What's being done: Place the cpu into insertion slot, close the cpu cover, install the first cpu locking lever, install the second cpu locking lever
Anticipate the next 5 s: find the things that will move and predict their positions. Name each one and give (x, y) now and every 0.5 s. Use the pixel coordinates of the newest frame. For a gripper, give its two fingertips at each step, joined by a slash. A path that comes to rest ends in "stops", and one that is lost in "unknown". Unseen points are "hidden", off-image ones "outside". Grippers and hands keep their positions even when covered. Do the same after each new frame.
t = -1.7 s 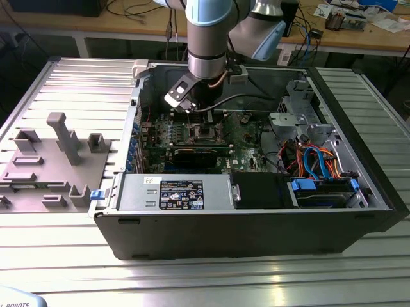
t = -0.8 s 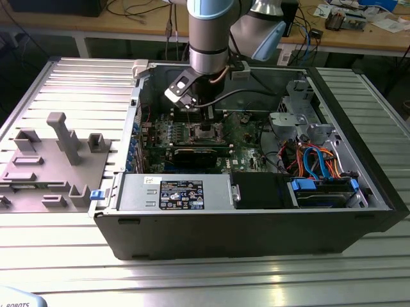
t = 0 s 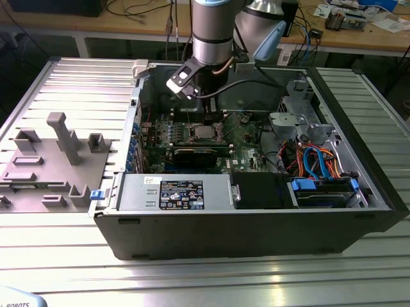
gripper: (208, 123)/(208, 123) (209, 116)/(209, 116) (210, 110)/(210, 110) (210, 109)/(210, 109) (210, 109)/(210, 109) (212, 109)/(212, 109) (219, 109)/(219, 109) (232, 111)/(231, 110) (238, 113)/(238, 113) (244, 115)/(244, 115) (246, 118)/(246, 118)

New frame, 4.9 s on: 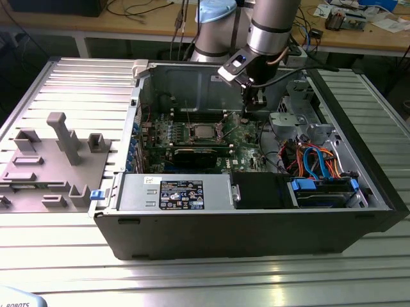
metal cpu cover: (219, 130) (219, 129) (218, 129) (217, 129) (209, 131) (205, 132) stops
thin metal locking lever: (229, 132) (227, 131) (224, 130) (222, 129) (210, 133) (205, 136) stops
gripper: (246, 117)/(246, 117) (245, 119)/(245, 119) (239, 119)/(239, 118) (230, 118)/(230, 118) (224, 118)/(223, 118) (219, 119)/(218, 118) (214, 121)/(214, 121) (205, 124)/(205, 124) (199, 127)/(199, 127) (198, 130)/(198, 130) (198, 132)/(198, 132)

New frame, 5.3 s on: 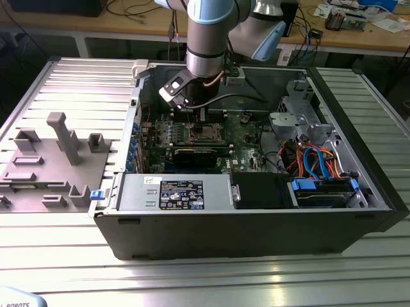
gripper: (200, 132)/(200, 132) (204, 132)/(204, 132) (206, 127)/(205, 127) (206, 123)/(206, 123) stops

